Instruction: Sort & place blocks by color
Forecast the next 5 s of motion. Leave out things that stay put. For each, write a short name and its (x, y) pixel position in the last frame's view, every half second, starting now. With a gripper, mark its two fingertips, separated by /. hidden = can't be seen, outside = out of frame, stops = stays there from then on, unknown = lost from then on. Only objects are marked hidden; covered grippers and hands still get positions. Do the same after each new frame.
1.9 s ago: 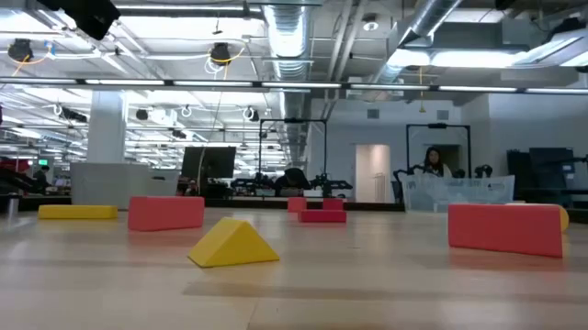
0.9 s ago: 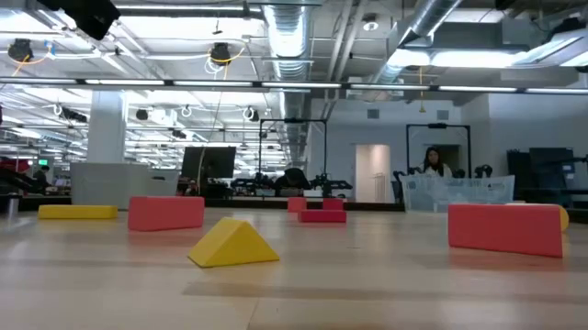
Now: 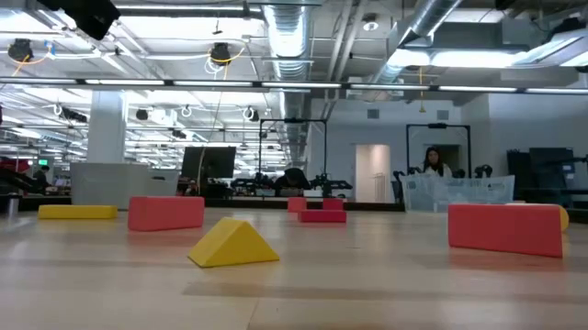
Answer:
robot's left gripper: (117, 18)/(117, 18) (124, 5)/(124, 5) outside outside outside outside outside outside stops
robot's right gripper: outside outside outside outside outside (418, 70)/(417, 73) (398, 121)/(400, 124) (348, 163)/(358, 167) (315, 202)/(328, 202) (324, 195)/(333, 194) (334, 206)/(337, 202)

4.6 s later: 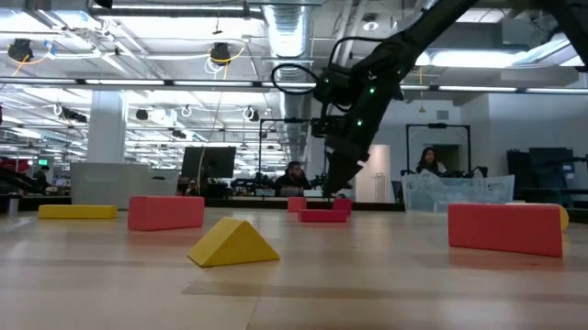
small dark red block: (342, 206) (343, 207) (343, 207) (350, 197) (369, 151) (408, 141) (439, 179) (441, 205) (432, 204) stops
robot's right gripper: (327, 192)/(334, 190) (335, 207)/(338, 203) (336, 207)/(338, 204) (347, 201)/(348, 199) (363, 137)/(366, 137) (403, 144)/(409, 144) (430, 192)/(438, 191) (430, 203)/(439, 202) (422, 178)/(435, 177) (391, 136)/(400, 139) (351, 124)/(354, 128)

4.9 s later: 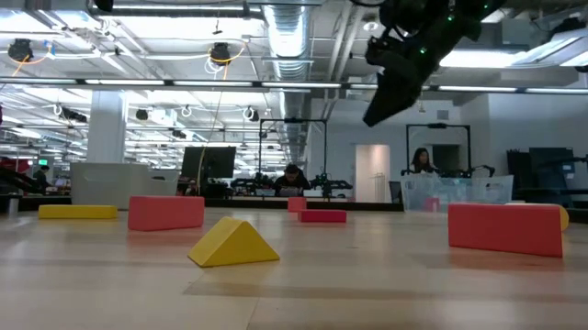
robot's left gripper: outside outside outside outside outside (166, 7)/(166, 7) (188, 61)/(188, 57) (129, 167)/(129, 170) (102, 190)/(92, 195) (98, 177)/(78, 176) (85, 217)/(54, 224)
robot's right gripper: (359, 121)/(363, 125) (325, 159)/(330, 161) (301, 175)/(313, 177) (292, 169)/(304, 170) (309, 179)/(319, 179) (317, 175)/(319, 173) (338, 124)/(344, 127) (362, 100)/(369, 106) stops

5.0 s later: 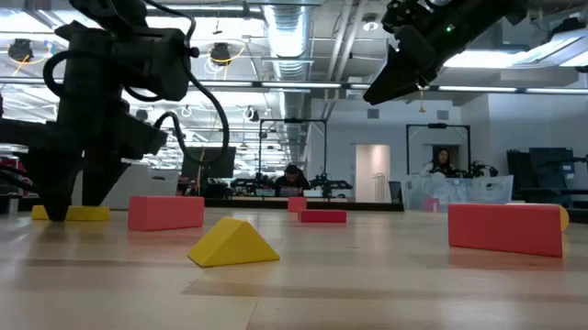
long yellow block: (71, 213) (68, 214) (93, 175) (119, 137) (132, 126) (144, 168) hidden hidden hidden hidden hidden
robot's left gripper: (85, 217)/(54, 224) (90, 215)/(79, 217) (71, 189)/(61, 190) (125, 129)/(121, 129) (138, 128)/(140, 129) (143, 168)/(147, 168) (145, 191)/(150, 191) (143, 191)/(154, 190) (155, 160)/(164, 159) (186, 69)/(191, 63) (214, 35)/(217, 25)
robot's right gripper: (364, 98)/(371, 103) (365, 97)/(371, 102) (365, 97)/(371, 102) (363, 93)/(369, 99) (359, 88)/(366, 95) (360, 88)/(365, 94) (360, 87)/(365, 93) (360, 86)/(365, 93) (361, 89)/(367, 94) (362, 91)/(370, 96) (374, 72)/(383, 79)

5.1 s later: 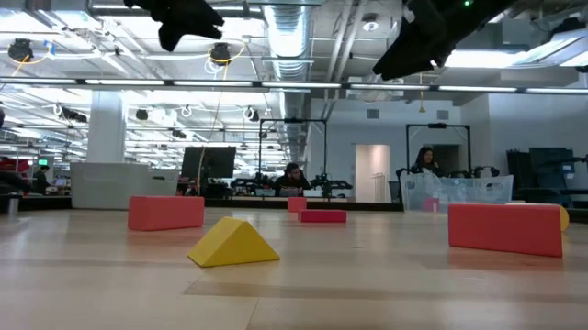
light red cube: (297, 204) (297, 204) (297, 204) (297, 204) (297, 204) (296, 204) (294, 204) (292, 202) (283, 160) (225, 66) (150, 12)
robot's left gripper: (222, 33)/(223, 22) (232, 1)/outside (247, 69)/(246, 60) (269, 123)/(279, 120) (288, 174)/(307, 176) (287, 192)/(308, 194) (284, 204)/(306, 205) (282, 201)/(289, 202) (275, 166)/(280, 169) (215, 54)/(217, 51) (27, 30)/(14, 16)
robot's right gripper: (374, 72)/(383, 79) (386, 85)/(391, 94) (392, 84)/(396, 98) (398, 70)/(402, 91) (415, 41)/(417, 74) (422, 30)/(422, 66) (421, 29)/(421, 65) (422, 29)/(420, 64) (428, 44)/(425, 74) (425, 48)/(422, 75) (414, 50)/(415, 76)

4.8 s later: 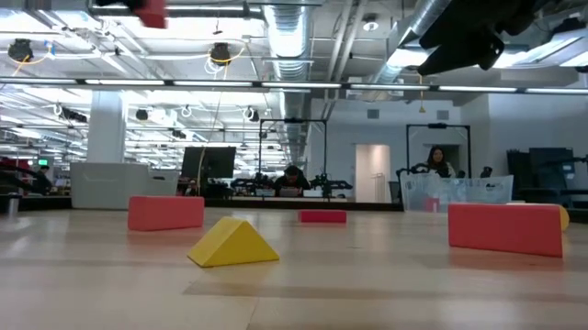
robot's left gripper: (129, 18)/(125, 7) outside outside outside outside outside outside outside outside outside outside
robot's right gripper: (422, 46)/(420, 74) (410, 53)/(413, 79) (410, 54)/(413, 79) (407, 49)/(410, 75) (406, 45)/(410, 74) (401, 49)/(406, 76) (386, 72)/(392, 94) (357, 112)/(362, 122) (328, 164)/(330, 168) (313, 217)/(313, 215) (322, 228)/(324, 225)

